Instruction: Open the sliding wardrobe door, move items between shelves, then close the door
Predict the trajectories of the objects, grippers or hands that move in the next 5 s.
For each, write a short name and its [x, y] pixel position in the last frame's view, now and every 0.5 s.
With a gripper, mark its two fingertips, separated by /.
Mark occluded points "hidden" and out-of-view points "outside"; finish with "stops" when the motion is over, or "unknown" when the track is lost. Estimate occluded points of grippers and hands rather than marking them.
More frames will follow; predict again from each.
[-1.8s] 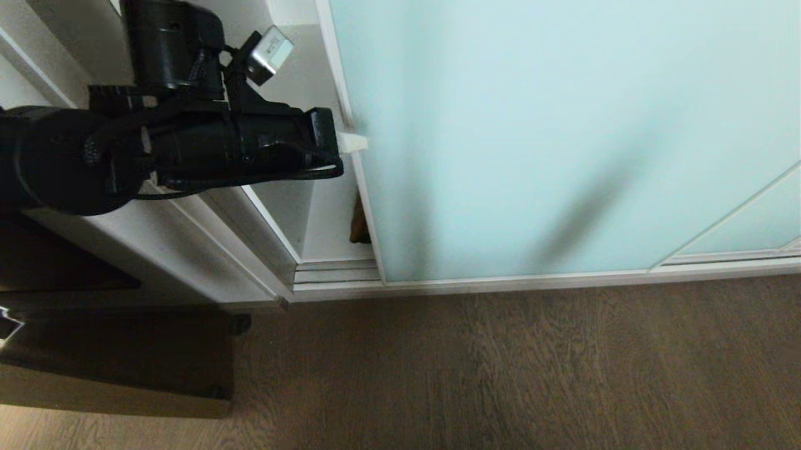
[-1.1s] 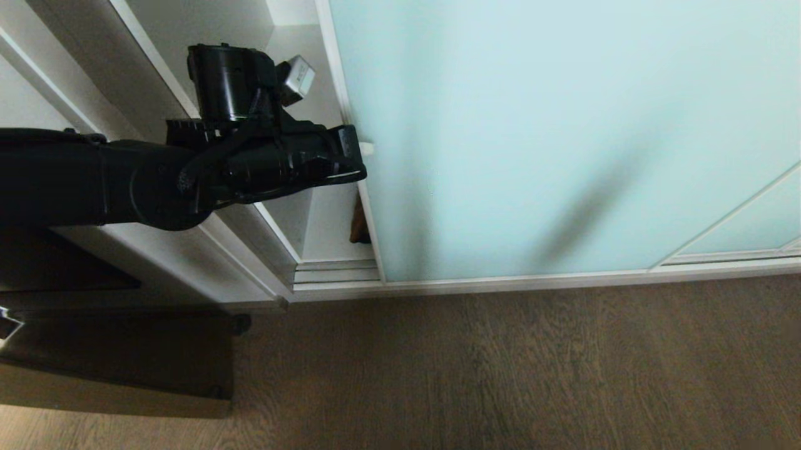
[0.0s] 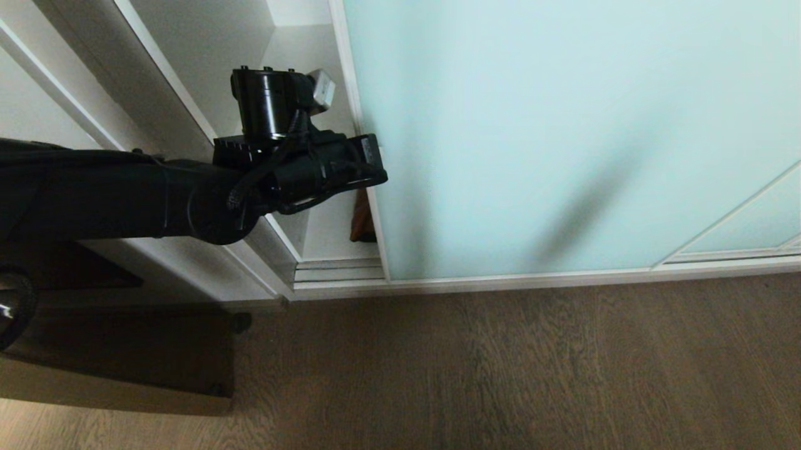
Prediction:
light blue sliding wardrobe door: [569, 132] [555, 131] [535, 130] [514, 127] [493, 126] [469, 123] [447, 121] [433, 119] stops
robot's left gripper: [362, 150]/[363, 150] [339, 141]/[340, 141] [305, 132]/[306, 132] [268, 125]/[269, 125] [227, 107]/[228, 106] [194, 111]/[195, 111] [167, 75]/[168, 74] [44, 131]/[45, 130] outside outside outside

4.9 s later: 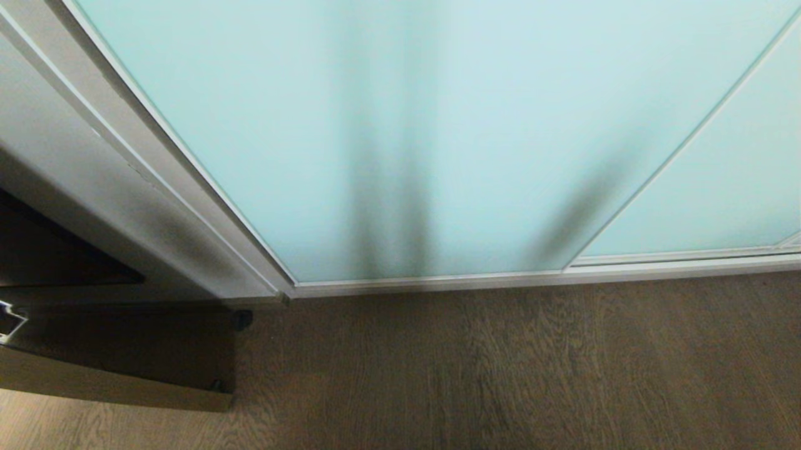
robot's left gripper: outside outside outside outside outside outside outside outside [21, 29]/[23, 29] [59, 31]/[61, 31] [87, 40]/[88, 40]

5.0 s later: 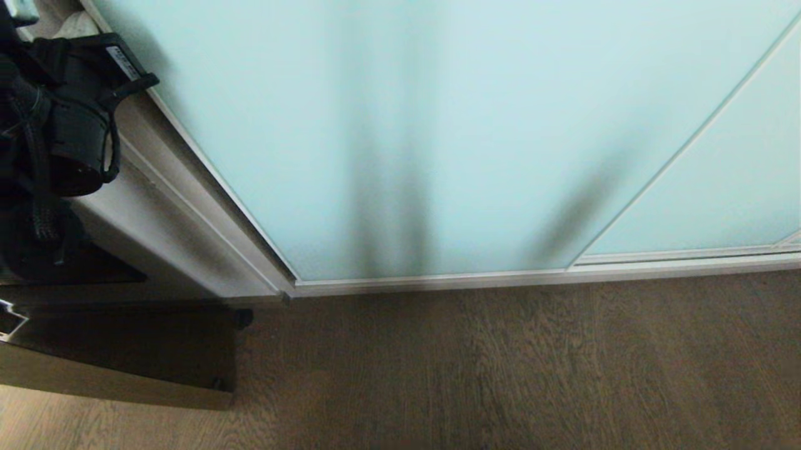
light blue sliding wardrobe door: [443, 120] [461, 122] [479, 124] [504, 126] [540, 129] [575, 132] [607, 132] [629, 135] [649, 137] [663, 139] [674, 142]
robot's left gripper: [87, 40]/[88, 40] [105, 49]/[106, 49] [159, 55]/[160, 55] [211, 63]/[212, 63] [279, 86]/[280, 86] [349, 108]/[351, 108] [323, 66]/[324, 66] outside outside outside outside

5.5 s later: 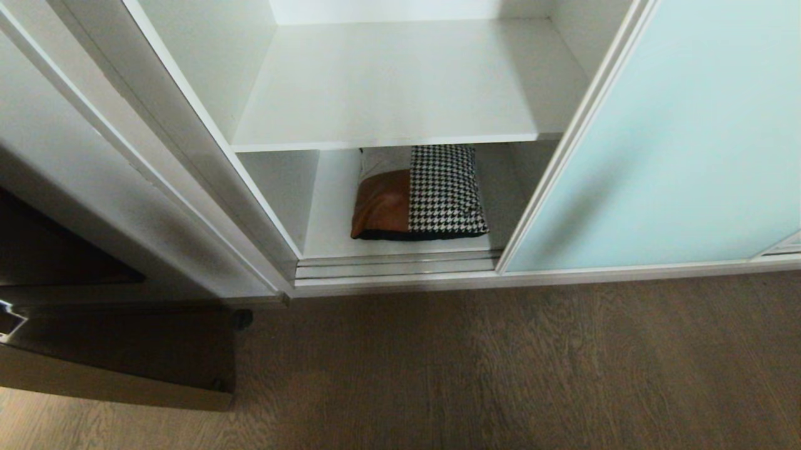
light blue sliding wardrobe door: [686, 145] [695, 148] [700, 149] stops
robot's right gripper: outside outside outside outside outside outside outside [700, 73]/[700, 74] [656, 62]/[657, 63] [635, 60]/[635, 60] [631, 66]/[631, 66]

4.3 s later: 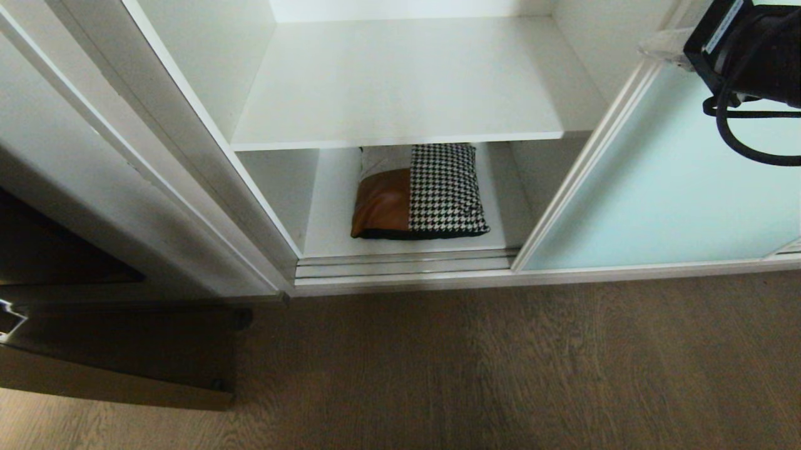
light blue sliding wardrobe door: [702, 150] [702, 150] [702, 150] [706, 151] [711, 153] [718, 157] [724, 162] stops
robot's right gripper: [645, 54]/[646, 55] [628, 61]/[629, 62] [635, 70]/[636, 71] [646, 70]/[647, 71] [660, 72]/[661, 73] [673, 67]/[673, 67] [737, 140]/[738, 140] outside outside outside outside

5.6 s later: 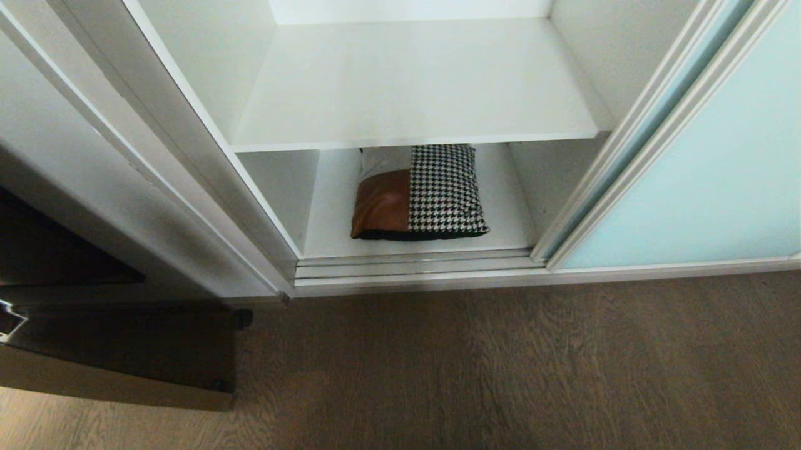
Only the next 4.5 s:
light blue sliding wardrobe door: [727, 164] [727, 164] [729, 210] [730, 243] stops
robot's right gripper: outside outside outside outside outside outside outside outside [782, 412]/[783, 412] [643, 360]/[644, 360]

